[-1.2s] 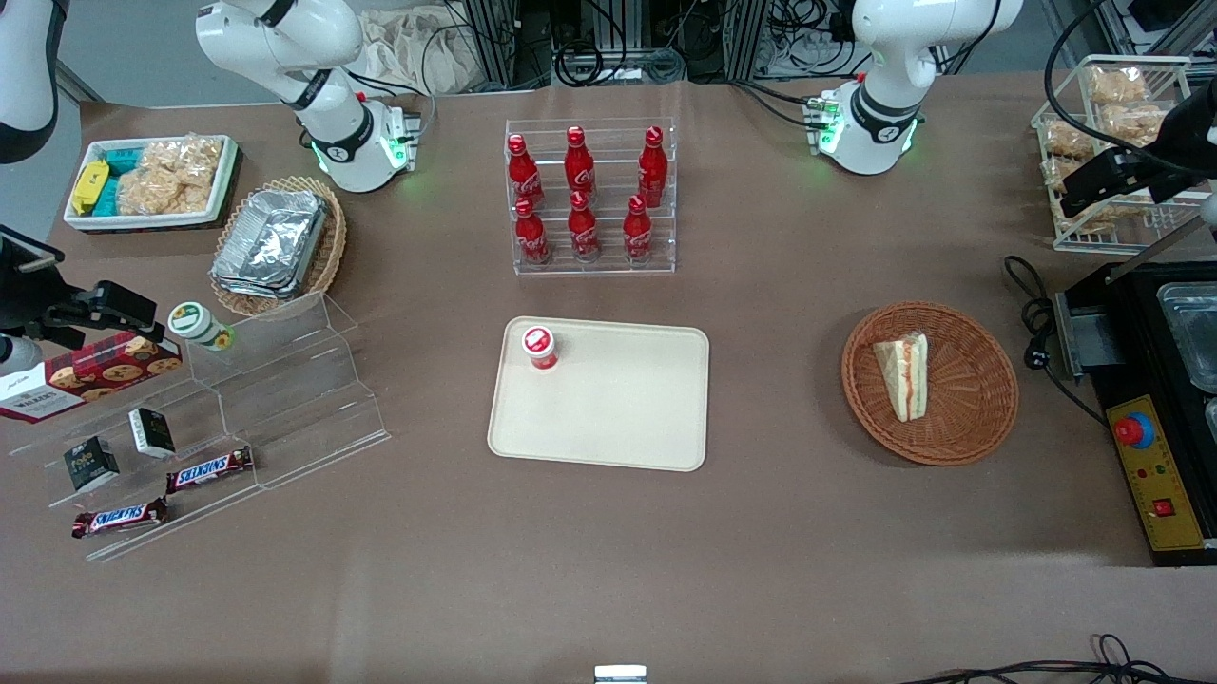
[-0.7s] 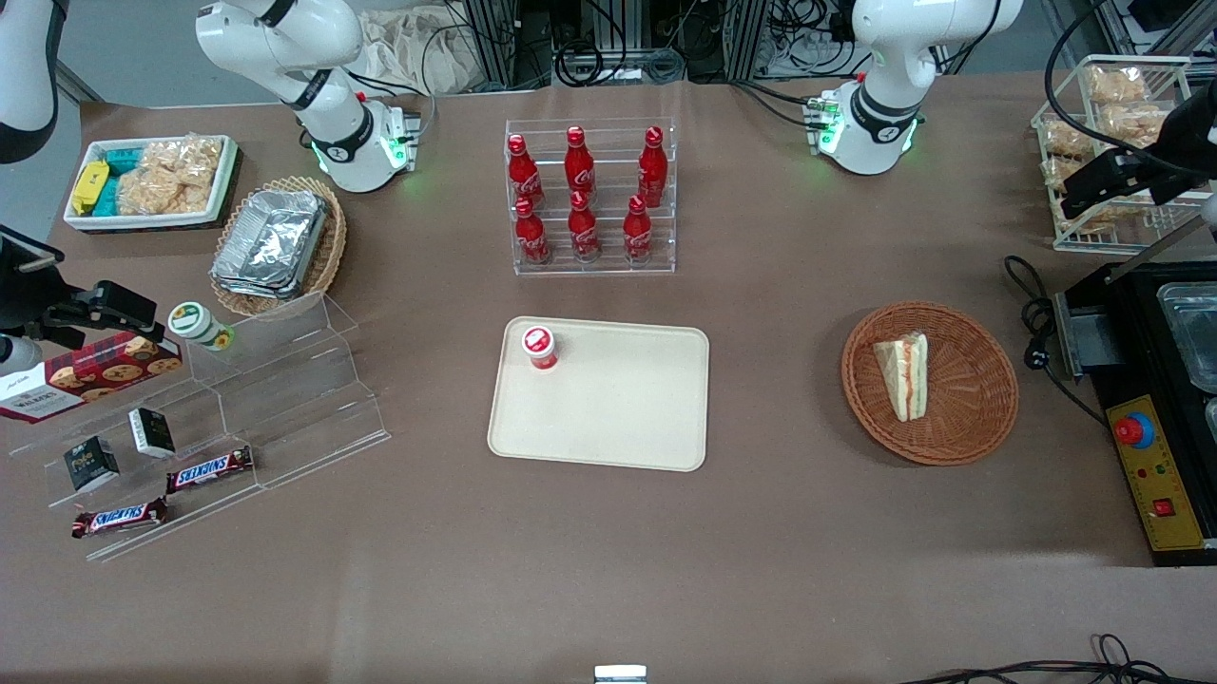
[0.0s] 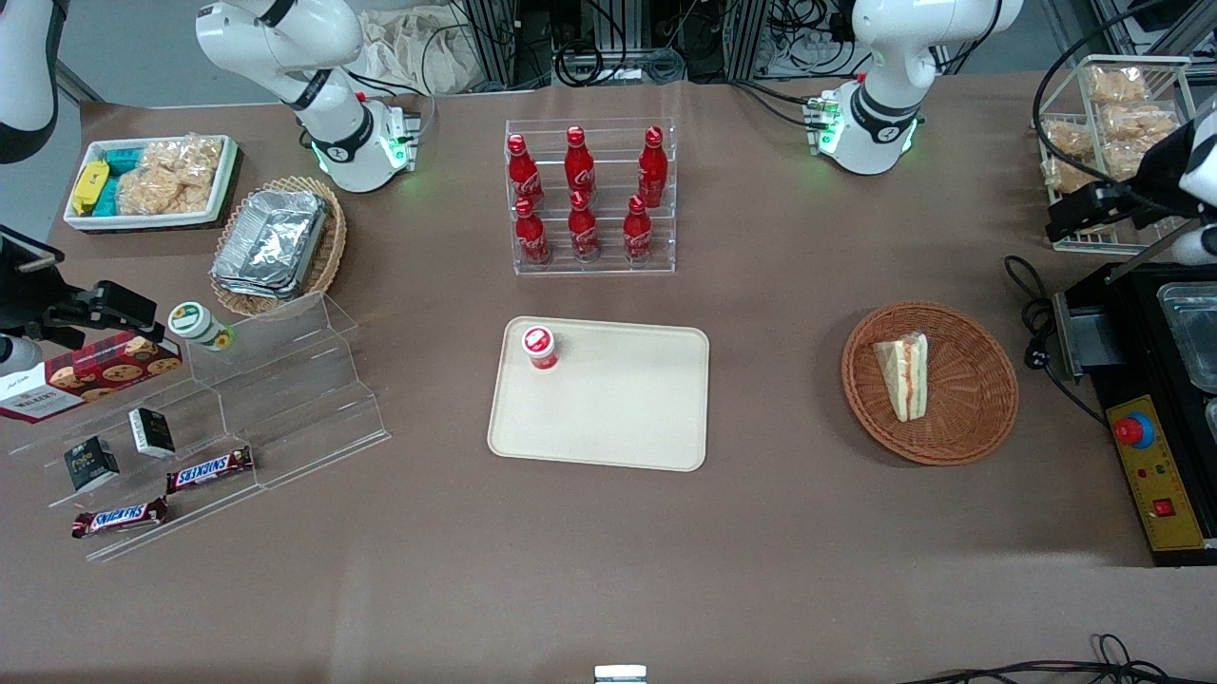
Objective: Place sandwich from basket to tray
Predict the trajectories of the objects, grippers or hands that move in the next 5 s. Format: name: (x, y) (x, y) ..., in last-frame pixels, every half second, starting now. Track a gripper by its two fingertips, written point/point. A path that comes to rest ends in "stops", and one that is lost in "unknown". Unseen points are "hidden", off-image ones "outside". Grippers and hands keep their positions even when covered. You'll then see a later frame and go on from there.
wrapped triangular sandwich: (903, 374) (903, 374) (903, 374) (903, 374) (903, 374) (903, 374) (922, 378) (956, 340) (897, 284) (784, 280) (726, 310)
gripper: (1054, 246)/(1130, 234) (1013, 304)/(1081, 291) (949, 351)/(1007, 337) (905, 378)/(956, 364) (881, 383)/(930, 371) (880, 380)/(923, 370) (899, 384)/(916, 381) (952, 350)/(973, 346) (921, 279)/(939, 275) (767, 259)/(782, 254) (686, 327)/(699, 324)

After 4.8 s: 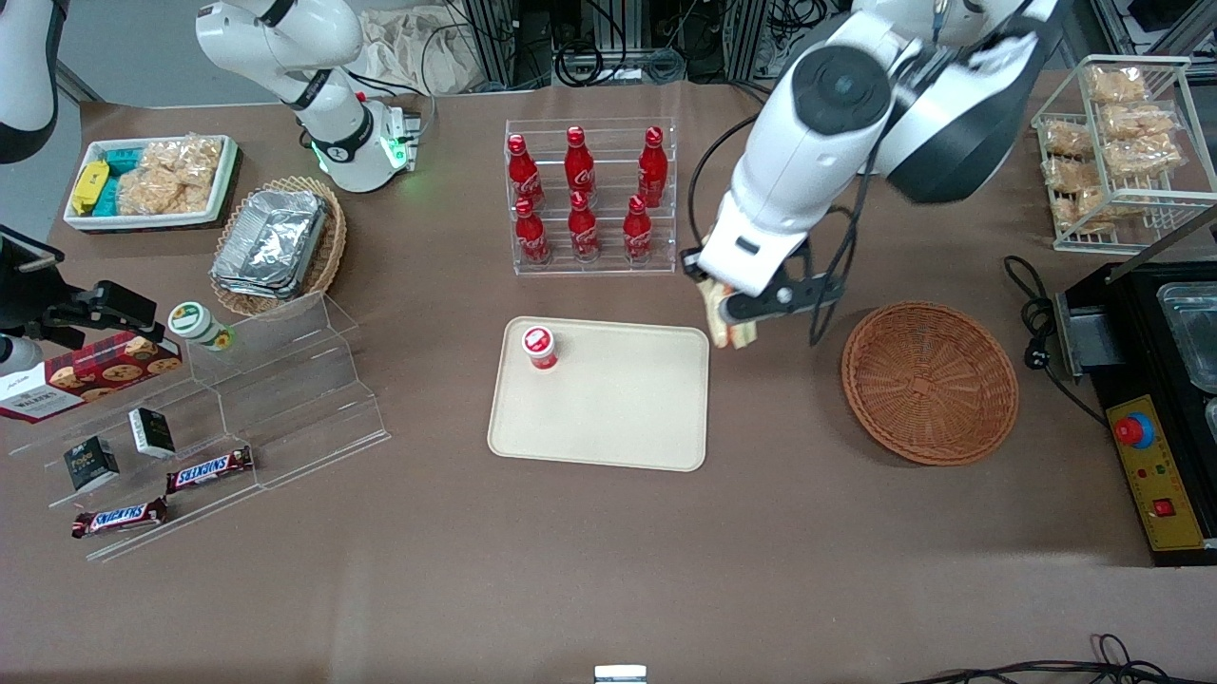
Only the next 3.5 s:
wrapped triangular sandwich: (726, 310) hidden hidden hidden (671, 401) stops
gripper: (712, 294)/(726, 291) (675, 365)/(687, 363) (664, 393)/(675, 390) (661, 405)/(686, 399) (651, 426)/(702, 404) (743, 381)/(797, 342) (859, 366)/(919, 328) (1003, 348)/(1076, 328)

